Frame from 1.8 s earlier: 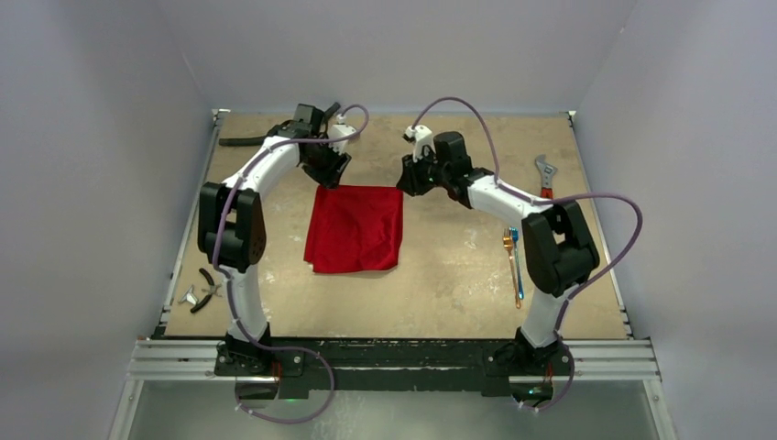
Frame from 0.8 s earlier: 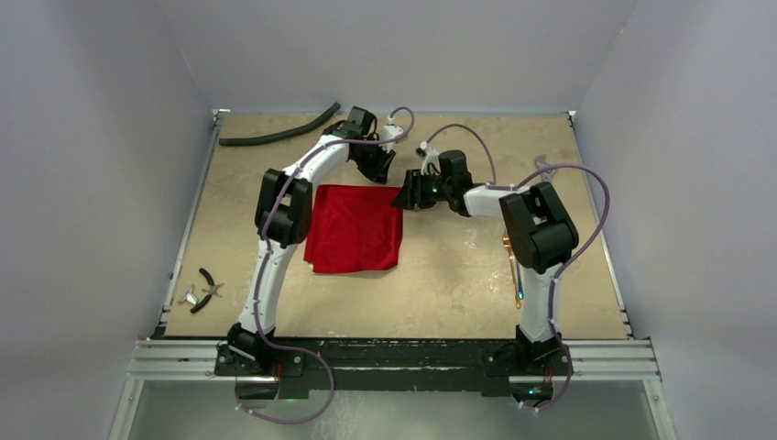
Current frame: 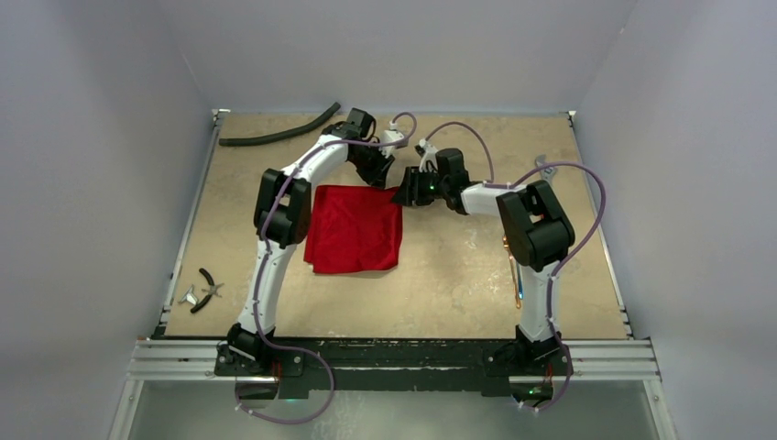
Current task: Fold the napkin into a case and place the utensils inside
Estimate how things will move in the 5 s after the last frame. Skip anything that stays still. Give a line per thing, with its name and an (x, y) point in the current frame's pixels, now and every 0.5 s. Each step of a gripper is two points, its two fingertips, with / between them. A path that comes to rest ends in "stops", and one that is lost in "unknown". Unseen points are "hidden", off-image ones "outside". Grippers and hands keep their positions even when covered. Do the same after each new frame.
red napkin: (354, 228) (354, 228) (354, 228) (354, 228) (354, 227) (358, 223) (361, 222) (365, 223) (368, 224) (370, 223) (377, 217)
robot's left gripper: (382, 183)/(385, 187) (377, 176)/(385, 187) (372, 176)/(379, 186) (371, 179)/(376, 188) (372, 182)/(375, 186) (375, 183)/(375, 185) (372, 181)/(375, 184) (354, 156)/(363, 166) (343, 178)/(350, 186) (334, 189)/(341, 196) (329, 186)/(335, 193)
robot's right gripper: (391, 200)/(400, 199) (388, 202)/(398, 201) (389, 201)/(398, 201) (388, 201)/(397, 201) (391, 199)/(393, 198) (391, 189)/(391, 189) (390, 189)/(390, 189) (394, 191)/(397, 191) (399, 178)/(402, 177) (389, 191)/(389, 191) (393, 189)/(398, 188)

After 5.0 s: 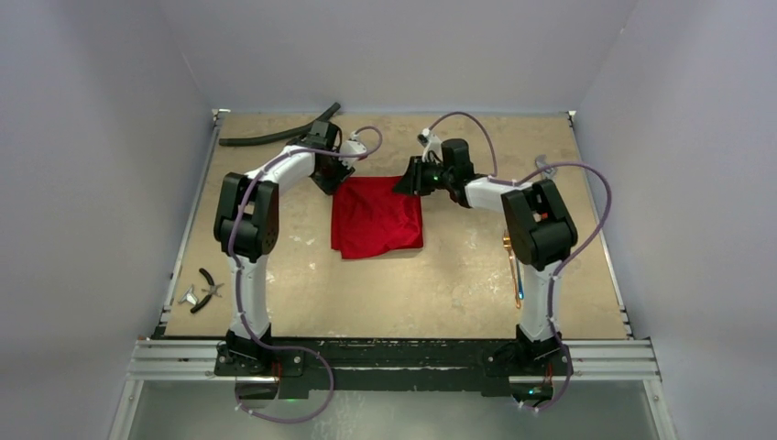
red napkin: (378, 216) (378, 216) (376, 216) (377, 216) (377, 216) (378, 216) (378, 216) (378, 214) (380, 219) (380, 238) (391, 230)
robot's left gripper: (329, 186)/(335, 192) (351, 188)/(356, 195) (349, 192)/(354, 199) (349, 192)/(354, 198) (349, 192)/(354, 198) (349, 192)/(354, 198) (348, 170)/(356, 180) (339, 171)/(347, 178) (344, 180)/(348, 183) (341, 194)/(347, 201) (314, 143)/(338, 163)
robot's right gripper: (393, 189)/(398, 188) (405, 238)/(406, 238) (404, 227)/(406, 227) (409, 249)/(410, 250) (396, 193)/(397, 193) (401, 199)/(403, 199) (406, 186)/(408, 186) (407, 186)/(409, 186) (411, 190)/(413, 191) (413, 209)/(416, 209) (412, 176)/(434, 173)

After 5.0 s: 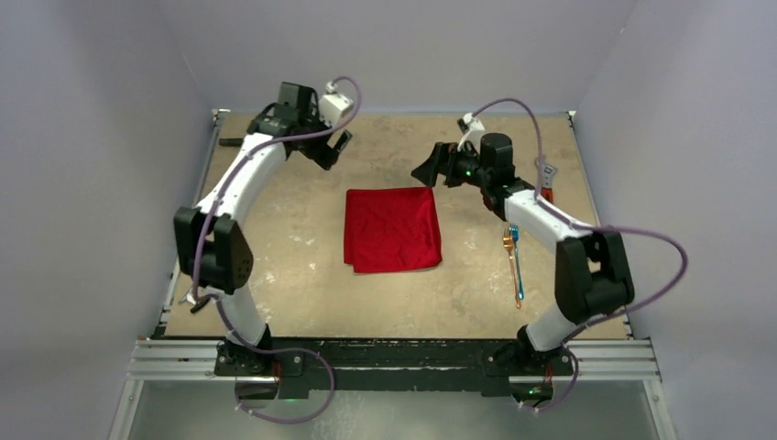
robot's left gripper: (311, 140)/(336, 160) (292, 187)/(319, 209) (300, 215)/(317, 247) (338, 238)/(343, 271) (345, 238)/(346, 270) (350, 235)/(351, 266) (352, 213)/(356, 244) (371, 186)/(386, 209) (388, 191)/(402, 214) (390, 188)/(404, 210) (399, 172)/(414, 194)
robot's right gripper: (413, 172)/(435, 169) (401, 162)/(432, 154) (433, 211)/(458, 183) (433, 259)/(442, 227) (428, 270)/(431, 242) (425, 260)/(429, 233) (419, 255)/(423, 230) (430, 263)/(436, 234) (434, 247)/(438, 222) (428, 248)/(429, 223) (433, 252)/(434, 225)

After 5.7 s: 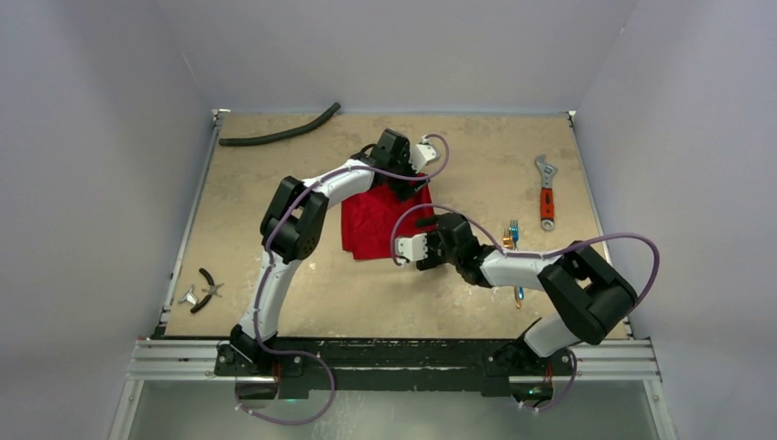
red napkin: (387, 219) (387, 218) (388, 219) (387, 221) (382, 223) (368, 232) (358, 238) (354, 240) stops
robot's left gripper: (401, 175)/(414, 196) (401, 175)/(413, 197) (402, 176)/(412, 197) (402, 178)/(411, 198) (402, 181)/(410, 199) (391, 197)/(398, 216) (386, 205)/(392, 222) (382, 211)/(387, 228) stops
robot's right gripper: (431, 244)/(430, 217) (421, 247)/(421, 238) (429, 247)/(431, 226) (433, 245)/(433, 223) (427, 239)/(427, 234) (400, 255)/(400, 255) (387, 261)/(387, 261) (384, 265)/(384, 265) (380, 266)/(380, 265) (372, 286)/(382, 252) (397, 281)/(395, 248)

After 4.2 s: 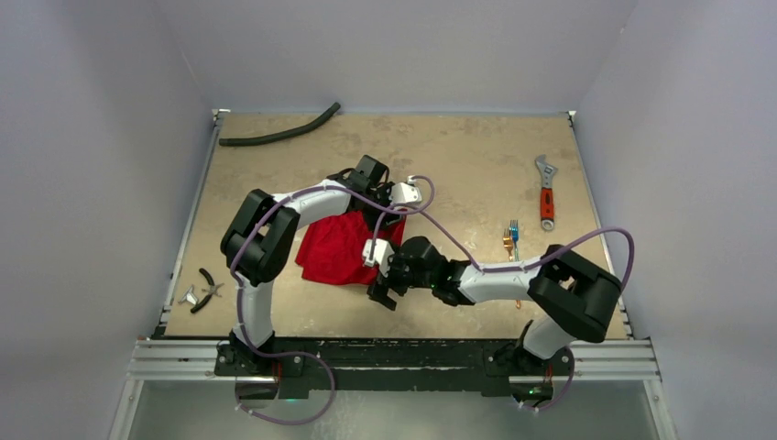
robot's left gripper: (382, 213)/(386, 229) (381, 214)/(385, 230) (381, 215)/(385, 230) (381, 215)/(385, 230) (381, 215)/(385, 230) (381, 217)/(385, 230) (380, 217)/(384, 229) (360, 197)/(369, 217) (350, 186)/(359, 203) (352, 195)/(357, 204) (343, 181)/(354, 199)
robot's right gripper: (369, 296)/(379, 264) (384, 275)/(389, 240) (391, 278)/(387, 247) (375, 284)/(368, 257) (365, 279)/(364, 272) (364, 269)/(364, 269) (377, 256)/(377, 256) (388, 251)/(388, 251) (378, 248)/(378, 248) (377, 226)/(377, 226) (379, 233)/(379, 233)

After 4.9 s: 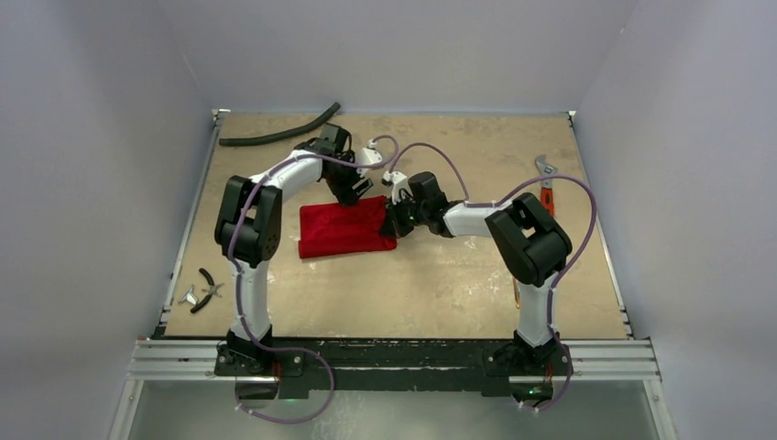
red napkin: (347, 228) (350, 230) (355, 227) (356, 225) (356, 224) (356, 224) (359, 224) (365, 229) (369, 235) stops
robot's left gripper: (346, 186)/(356, 203) (334, 201)/(340, 221) (330, 240)/(331, 246) (332, 234)/(333, 237) (330, 226)/(332, 232) (325, 227)/(328, 235) (322, 219)/(325, 226) (340, 203)/(343, 209) (354, 179)/(359, 189) (358, 218)/(365, 231) (373, 256)/(376, 263)
robot's right gripper: (379, 233)/(379, 233) (379, 237)/(382, 235) (369, 239)/(387, 227) (379, 217)/(400, 207) (377, 185)/(388, 179) (373, 174)/(373, 174) (379, 197)/(379, 197) (392, 252)/(392, 252) (397, 230)/(397, 230) (367, 197)/(367, 197) (376, 207)/(376, 207)

